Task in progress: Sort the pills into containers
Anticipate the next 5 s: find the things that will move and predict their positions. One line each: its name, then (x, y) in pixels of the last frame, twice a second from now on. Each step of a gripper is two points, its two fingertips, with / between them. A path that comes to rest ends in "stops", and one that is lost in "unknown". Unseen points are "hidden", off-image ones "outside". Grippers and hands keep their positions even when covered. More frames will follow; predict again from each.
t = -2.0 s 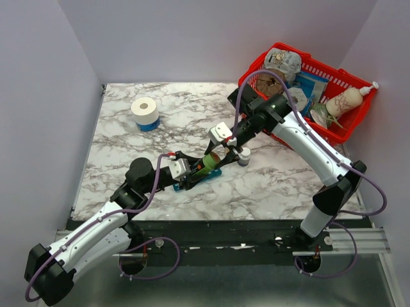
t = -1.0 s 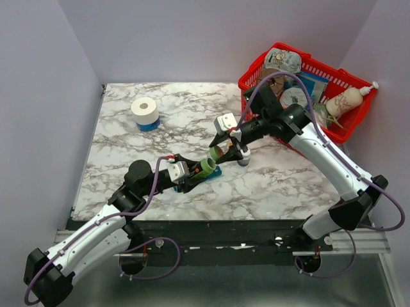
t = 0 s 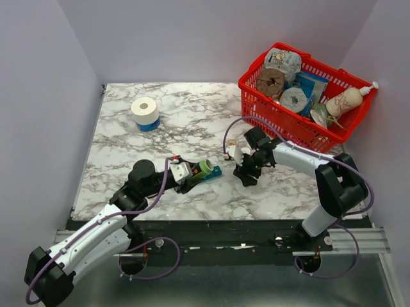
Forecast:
robot's left gripper: (200, 166)/(205, 179) (203, 164)/(208, 177) (206, 162)/(211, 175) (208, 160)/(212, 173) (206, 160)/(212, 175) (203, 160)/(210, 180) (205, 159)/(211, 175) stops
robot's right gripper: (244, 185)/(247, 172) (237, 172)/(235, 150) (220, 172)/(212, 150) (213, 173)/(206, 157) (210, 170)/(205, 157) stops

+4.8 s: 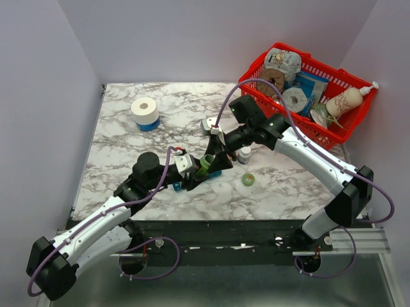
green pill bottle: (204, 166) (204, 165) (201, 168) (184, 151) (176, 144) (178, 143) (191, 148) hidden hidden hidden (187, 173)
robot's left gripper: (205, 162)/(210, 176) (205, 163)/(210, 176) (201, 164)/(207, 177) (188, 145)/(196, 156) (185, 130)/(191, 143) (190, 130)/(197, 145) (184, 150)/(191, 162) (181, 166)/(185, 178) (185, 171)/(188, 182) stops
robot's right gripper: (207, 171)/(204, 159) (207, 171)/(204, 158) (217, 161)/(212, 137) (235, 153)/(234, 131) (236, 151)/(236, 129) (237, 150)/(237, 128) (241, 148)/(244, 126) (242, 151)/(246, 130) (247, 151)/(251, 132) (249, 150)/(253, 131) (251, 151)/(254, 133)

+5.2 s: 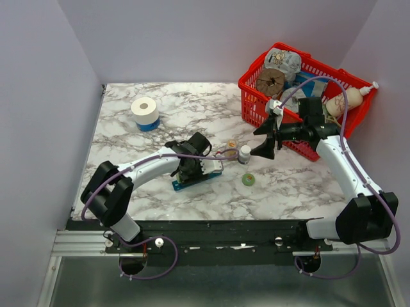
green pill bottle: (187, 173) (187, 173) (187, 174) (187, 174) (188, 173) (188, 173) hidden hidden hidden (194, 167) (187, 168)
robot's left gripper: (187, 172)/(189, 183) (186, 171)/(189, 182) (188, 172)/(189, 183) (186, 172)/(188, 183) (188, 170)/(190, 182) (188, 171)/(190, 183) (187, 172)/(189, 184) (186, 174)/(190, 185) (195, 168)/(202, 180) (195, 159)/(203, 171) (188, 160)/(196, 173)
robot's right gripper: (251, 152)/(254, 133) (251, 152)/(254, 134) (252, 153)/(254, 136) (252, 153)/(254, 136) (253, 153)/(255, 136) (253, 154)/(255, 137) (254, 154)/(255, 137) (254, 155)/(255, 137) (256, 169)/(255, 146) (253, 195)/(246, 174) (251, 187)/(244, 168)

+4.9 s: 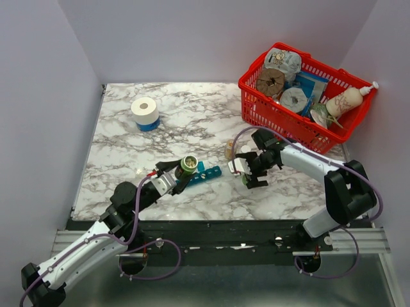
green pill bottle: (186, 168) (188, 171) (198, 176) (214, 176) (219, 176) (219, 178) (219, 178) (219, 181) (220, 182) (214, 179) (210, 171)
green bottle cap: (248, 180) (248, 180) (240, 162) (229, 164) (226, 170) (224, 172) (224, 172) (224, 175) (225, 176) (218, 173) (214, 165)
robot's left gripper: (188, 159)/(197, 172) (188, 163)/(197, 176) (199, 171)/(204, 184) (216, 172)/(219, 186) (221, 175)/(223, 189) (220, 177)/(222, 191) (220, 177)/(222, 191) (220, 180)/(222, 193) (222, 183)/(223, 195) (218, 179)/(220, 191) (209, 163)/(215, 175)
robot's right gripper: (251, 186)/(243, 167) (251, 186)/(246, 174) (242, 172)/(239, 160) (232, 170)/(226, 156) (227, 179)/(221, 166) (228, 179)/(221, 166) (228, 179)/(222, 165) (227, 182)/(220, 169) (228, 183)/(221, 170) (220, 182)/(215, 169) (209, 167)/(211, 155)

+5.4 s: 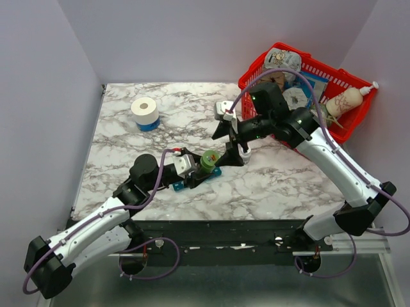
green pill bottle: (207, 164) (213, 175) (215, 178) (206, 167) (203, 158) (210, 171) (211, 175) (212, 174) (213, 174) (211, 169) (206, 151)
green bottle cap: (210, 158) (217, 169) (218, 173) (209, 161) (205, 152) (213, 165) (214, 169) (215, 168) (217, 168) (215, 163) (210, 144)
robot's left gripper: (209, 159)/(215, 172) (217, 172)/(218, 187) (218, 177)/(217, 191) (206, 163)/(212, 174) (206, 151)/(213, 163) (215, 171)/(216, 184) (217, 176)/(216, 189) (218, 175)/(217, 188) (219, 173)/(217, 186) (215, 168)/(216, 181) (204, 147)/(212, 159)
robot's right gripper: (215, 165)/(212, 139) (229, 185)/(211, 162) (222, 182)/(212, 168) (208, 168)/(207, 154) (210, 161)/(211, 139) (227, 184)/(211, 160) (225, 185)/(210, 163) (225, 185)/(209, 162) (219, 181)/(207, 164) (216, 176)/(208, 163) (204, 154)/(207, 143)

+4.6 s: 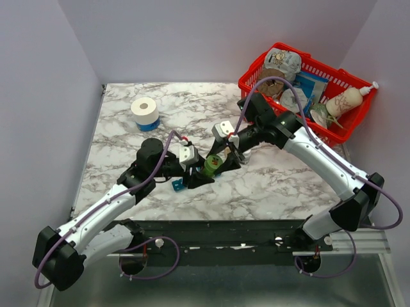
green pill bottle: (210, 167) (204, 146) (210, 159) (212, 173) (213, 171) (213, 169) (210, 158) (215, 148) (219, 151) (221, 162) (221, 165)
green bottle cap: (214, 161) (209, 140) (214, 153) (215, 167) (217, 166) (217, 164) (214, 153) (221, 142) (226, 145) (227, 157) (227, 160)
robot's left gripper: (213, 164)/(215, 178) (203, 145)/(211, 156) (213, 156)/(217, 169) (217, 174)/(216, 186) (217, 173)/(216, 186) (219, 173)/(217, 185) (213, 162)/(215, 175) (211, 146)/(220, 155) (219, 153)/(222, 166) (223, 169)/(223, 182) (223, 164)/(223, 177)
robot's right gripper: (214, 174)/(207, 160) (203, 152)/(207, 141) (218, 163)/(213, 135) (227, 186)/(210, 163) (225, 186)/(208, 163) (222, 184)/(207, 164) (212, 170)/(206, 157) (211, 149)/(216, 140) (234, 160)/(227, 134) (231, 177)/(216, 153) (225, 172)/(218, 157)

